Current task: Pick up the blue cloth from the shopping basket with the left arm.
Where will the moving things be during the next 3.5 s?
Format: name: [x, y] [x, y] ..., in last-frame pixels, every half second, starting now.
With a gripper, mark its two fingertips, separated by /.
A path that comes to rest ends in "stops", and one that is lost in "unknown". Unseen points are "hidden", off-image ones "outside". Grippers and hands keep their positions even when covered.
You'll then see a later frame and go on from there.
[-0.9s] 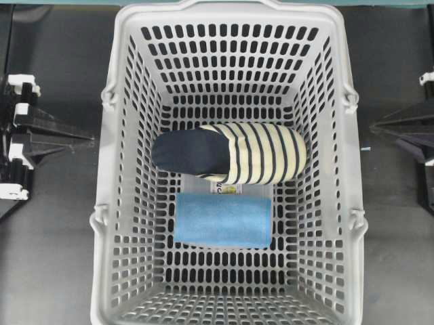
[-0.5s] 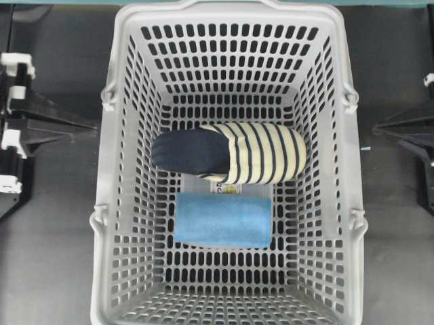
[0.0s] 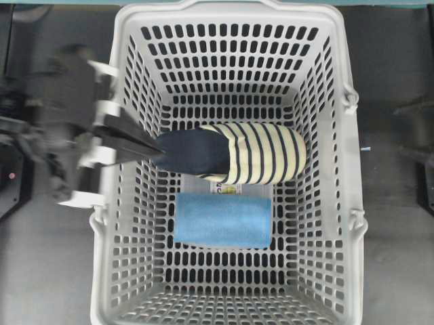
blue cloth: [222, 221] [222, 221] [222, 221] [222, 221] [221, 219] [235, 206] [242, 200] [243, 200]
robot's left gripper: [174, 146]/[173, 152] [231, 157]/[226, 204] [249, 199]/[247, 249] [242, 203]/[240, 248] [239, 219]/[238, 229] [267, 201]/[266, 215] [273, 190]/[272, 206] [276, 192]/[274, 207]

